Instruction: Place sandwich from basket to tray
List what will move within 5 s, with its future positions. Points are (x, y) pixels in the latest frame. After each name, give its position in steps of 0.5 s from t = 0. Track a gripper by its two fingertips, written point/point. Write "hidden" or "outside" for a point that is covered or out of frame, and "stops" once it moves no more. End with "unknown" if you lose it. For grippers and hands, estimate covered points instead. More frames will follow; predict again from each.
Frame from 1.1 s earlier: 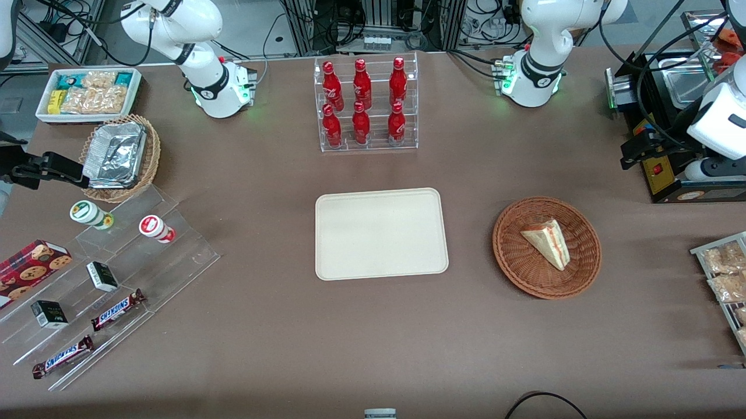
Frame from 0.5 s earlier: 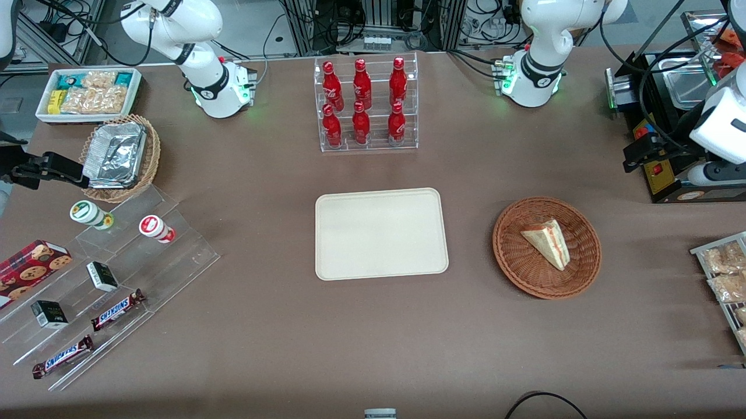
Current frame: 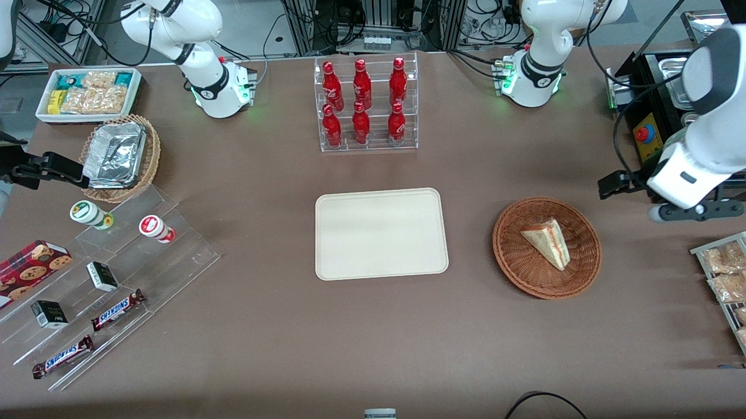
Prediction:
triangular sandwich: (548, 242) (548, 242) (548, 242) (548, 242) (548, 242) (547, 242) (545, 241) (544, 240) (489, 235) (411, 227) (385, 223)
gripper: (602, 196)/(646, 192) (580, 229)/(612, 215) (555, 236)/(580, 218) (548, 240)/(572, 222) (542, 244)/(565, 226) (538, 243)/(559, 226) (543, 239)/(551, 232) (556, 232)/(562, 228) (480, 220)/(487, 218) (406, 213)/(412, 212) (379, 213)/(385, 212)

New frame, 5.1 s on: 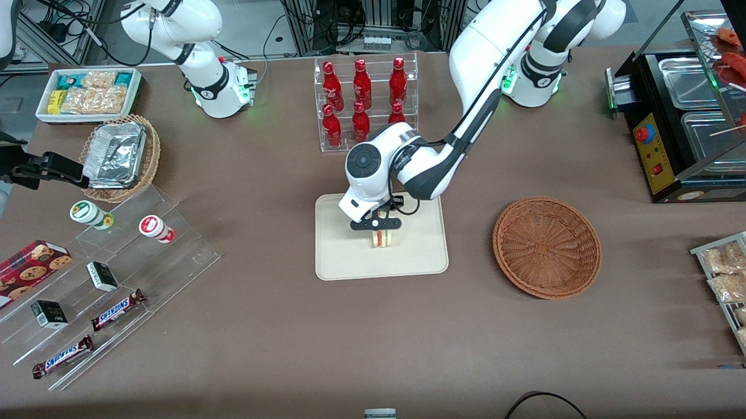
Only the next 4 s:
gripper: (379, 212)/(385, 212) (380, 213)/(386, 213) (372, 216)/(389, 215) (371, 212)/(404, 208) (450, 202)/(491, 191) (540, 192)/(585, 184) (597, 181)/(645, 179) (629, 178)/(679, 184) (630, 174)/(681, 176)

